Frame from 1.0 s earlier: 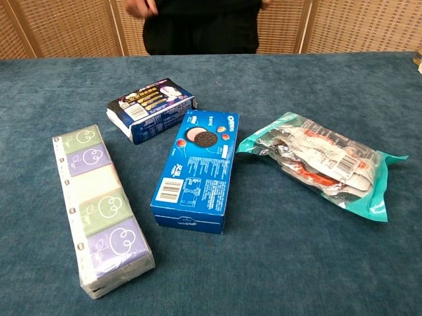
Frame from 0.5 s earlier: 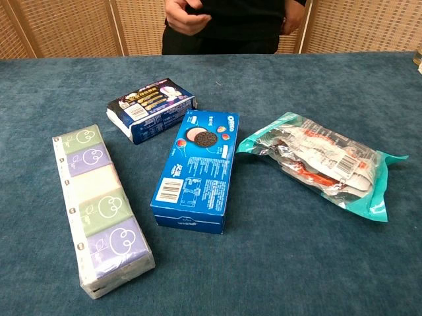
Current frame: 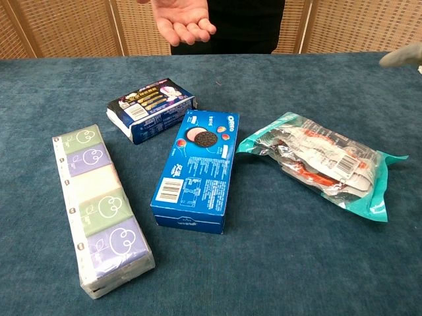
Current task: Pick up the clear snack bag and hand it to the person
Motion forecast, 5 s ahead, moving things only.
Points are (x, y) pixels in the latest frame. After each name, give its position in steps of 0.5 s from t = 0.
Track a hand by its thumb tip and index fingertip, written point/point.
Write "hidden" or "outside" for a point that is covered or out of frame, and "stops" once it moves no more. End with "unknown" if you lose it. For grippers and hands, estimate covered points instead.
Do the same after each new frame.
clear snack bag with teal edges: (324, 162) (324, 162) (325, 158) (328, 150) (341, 123) (376, 1) hidden hidden (220, 20) (213, 13) (211, 11)
robot hand: (421, 135)/(380, 63) (337, 173)/(305, 101) (307, 175)/(286, 118) (309, 163)/(294, 116) (327, 136)/(309, 96) outside outside outside outside outside outside
human hand on the left: (140, 1)/(176, 44) (137, 7)/(177, 45) (134, 13)/(176, 51) (133, 15)/(174, 52) (134, 22)/(175, 57) (148, 28)/(191, 63) (157, 27)/(202, 60) (138, 20)/(195, 52) (140, 22)/(201, 56) (131, 13)/(192, 51) (130, 10)/(189, 48)

